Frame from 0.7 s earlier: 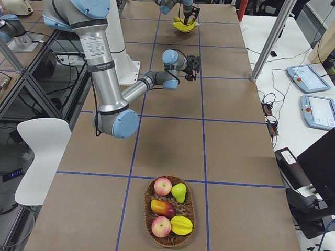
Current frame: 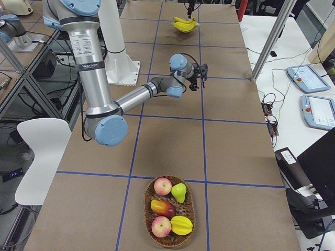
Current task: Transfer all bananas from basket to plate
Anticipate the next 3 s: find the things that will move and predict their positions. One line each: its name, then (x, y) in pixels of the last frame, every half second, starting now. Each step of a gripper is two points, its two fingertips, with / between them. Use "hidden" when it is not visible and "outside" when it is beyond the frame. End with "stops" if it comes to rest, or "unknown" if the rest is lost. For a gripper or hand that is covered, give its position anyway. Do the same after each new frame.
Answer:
robot's left gripper: (192, 12)/(189, 19) (195, 6)/(192, 12) (197, 1)/(195, 6) outside/(195, 3) outside/(194, 3) stops
robot's right gripper: (199, 74)/(197, 87) (199, 100)/(200, 114) (197, 125)/(201, 141) (192, 136)/(196, 152) (191, 138)/(194, 155) stops

